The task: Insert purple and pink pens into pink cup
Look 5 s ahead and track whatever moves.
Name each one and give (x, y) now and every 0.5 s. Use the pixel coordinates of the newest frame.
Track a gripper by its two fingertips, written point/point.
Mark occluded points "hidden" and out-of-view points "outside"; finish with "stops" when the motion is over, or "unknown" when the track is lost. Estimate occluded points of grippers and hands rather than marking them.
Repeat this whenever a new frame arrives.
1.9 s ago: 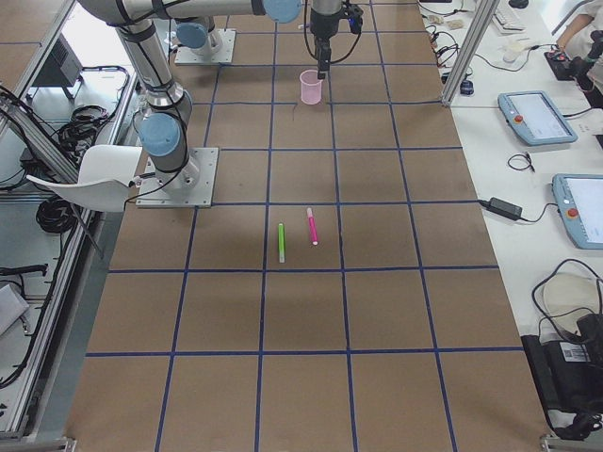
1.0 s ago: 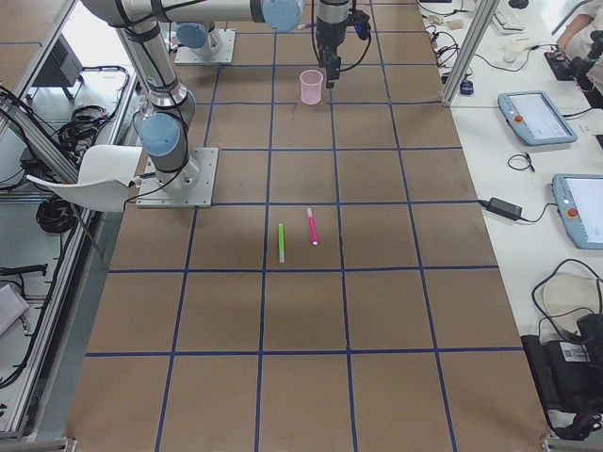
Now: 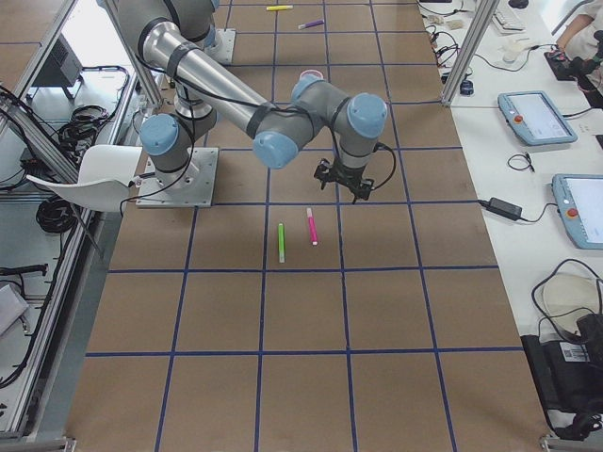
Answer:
pink pen: (312, 226) (312, 226) (312, 226) (312, 226) (312, 226) hidden hidden hidden (319, 210) (321, 164) (324, 118)
robot's left gripper: outside outside outside/(327, 0) (319, 8)/(327, 17) (317, 15)/(325, 24) (317, 19)/(323, 27) (316, 21)/(321, 28) (316, 24)/(318, 26) (323, 16)/(324, 18) outside outside
robot's right gripper: (325, 185)/(353, 198) (323, 223)/(351, 229) (315, 231)/(342, 231) (305, 231)/(330, 228) (304, 234)/(328, 228) (303, 235)/(326, 228) (306, 235)/(321, 230) (310, 236)/(315, 234) (319, 228)/(324, 227) (324, 177)/(330, 177) (324, 123)/(330, 123)

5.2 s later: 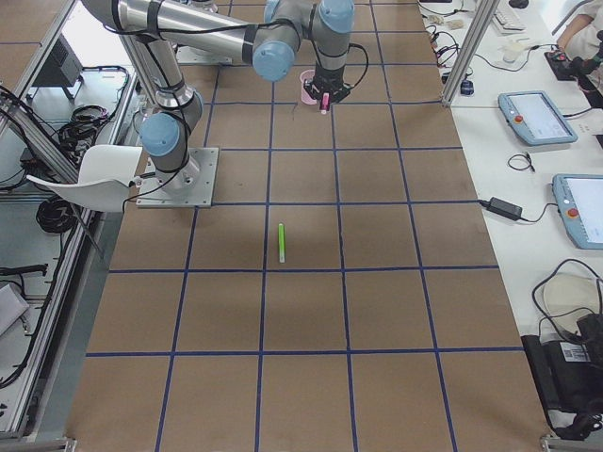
pink pen: (325, 101) (320, 90) (315, 79) (311, 72) hidden hidden hidden hidden hidden hidden hidden
purple pen: hidden hidden hidden hidden hidden hidden hidden (317, 55) (317, 60) (317, 66) (317, 72)
robot's left gripper: outside outside outside outside outside outside (341, 15)/(343, 18) (332, 41)/(334, 43) (330, 52)/(332, 54) (328, 60)/(330, 63) (326, 64)/(328, 66)
robot's right gripper: (322, 108)/(327, 109) (315, 80)/(320, 81) (307, 74)/(312, 74) (306, 75)/(311, 75) (303, 77)/(315, 78) (308, 63)/(331, 66) (317, 56)/(336, 68) (315, 52)/(325, 68) (313, 49)/(315, 68) stops

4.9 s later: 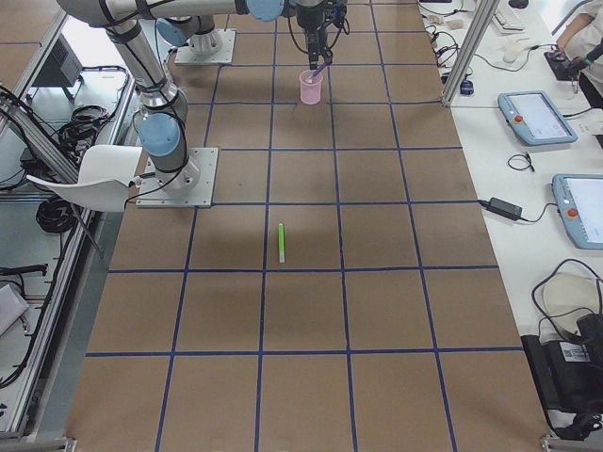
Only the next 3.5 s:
robot's left gripper: (326, 64)/(328, 66) (324, 60)/(331, 69) (322, 54)/(333, 67) (333, 24)/(341, 39) outside outside outside outside

